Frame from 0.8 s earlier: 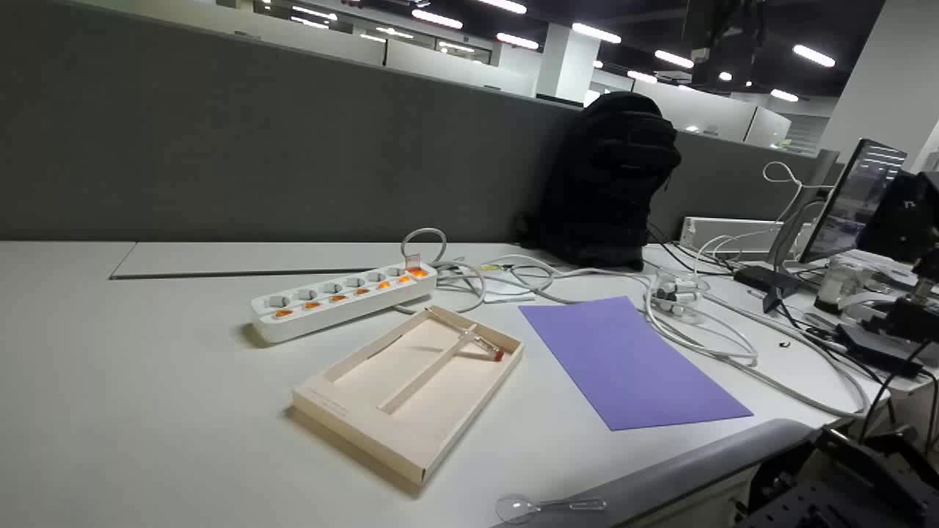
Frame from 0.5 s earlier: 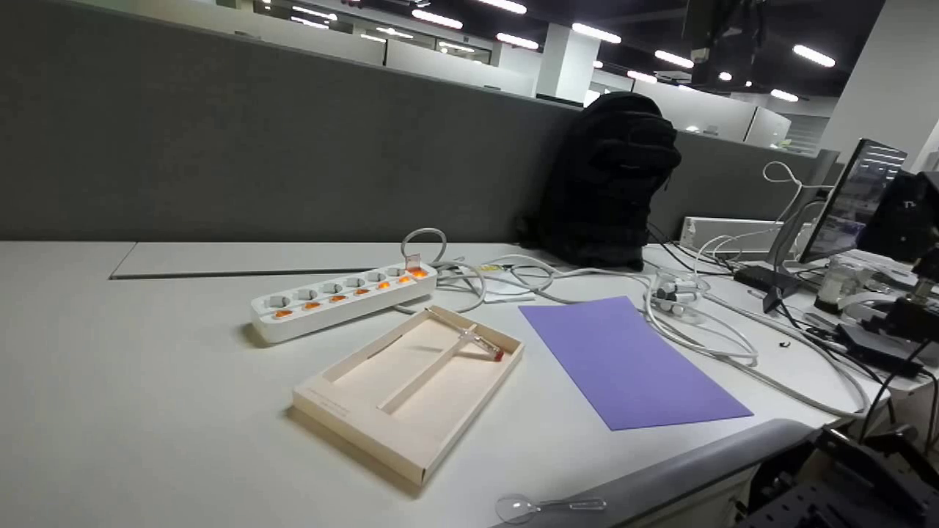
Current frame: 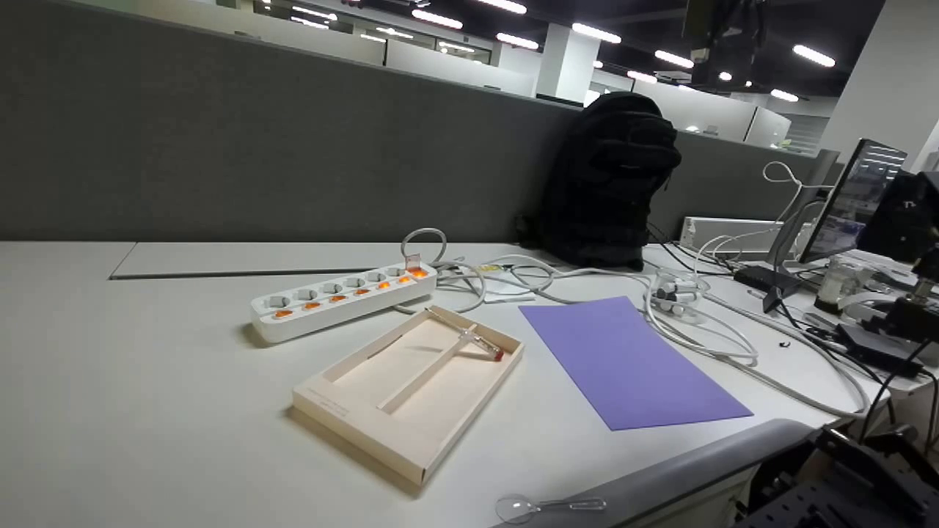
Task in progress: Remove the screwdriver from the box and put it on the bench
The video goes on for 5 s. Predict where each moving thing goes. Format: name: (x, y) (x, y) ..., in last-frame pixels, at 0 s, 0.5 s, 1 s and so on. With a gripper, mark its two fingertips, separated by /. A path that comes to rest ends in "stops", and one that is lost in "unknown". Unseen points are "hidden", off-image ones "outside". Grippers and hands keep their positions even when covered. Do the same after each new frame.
black robot gripper: (698, 59)/(745, 78) (642, 101)/(678, 118) (597, 138)/(619, 153) (552, 175)/(560, 188) (516, 216)/(521, 232) (489, 262)/(499, 285) (480, 287)/(494, 315) (489, 302)/(508, 330) (497, 320)/(512, 349) (499, 326)/(497, 357) (496, 335)/(485, 366)

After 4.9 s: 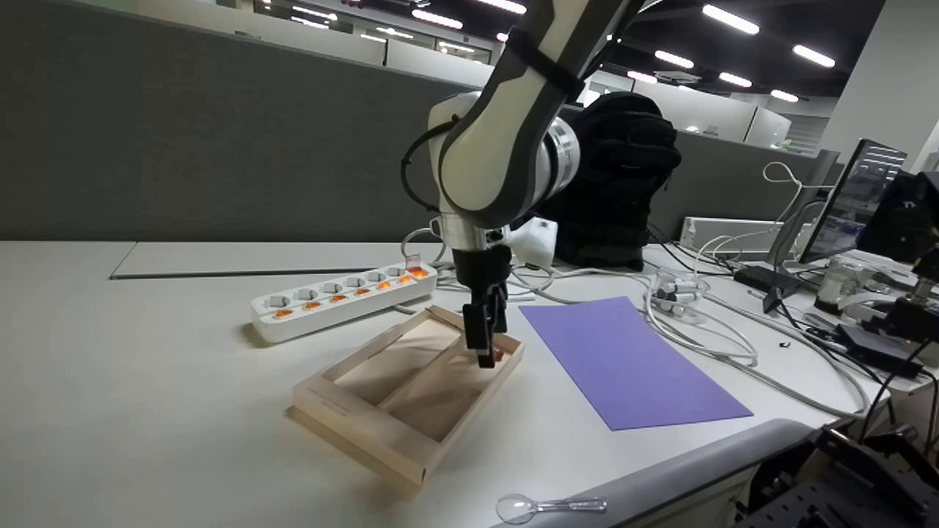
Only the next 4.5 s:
clear screwdriver with red cap: (481, 343) (481, 347) (511, 312) (542, 275) (571, 247) (584, 286) (598, 320) (612, 343) (610, 350) (607, 357)
black robot gripper: (497, 333)/(486, 367) (488, 347)/(479, 365) (515, 312)/(507, 326) (545, 275)/(538, 284) (572, 247)/(567, 253) (586, 285)/(580, 290) (600, 319)/(593, 323) (614, 342)/(607, 346) (612, 346)/(600, 351) (609, 349)/(593, 354)

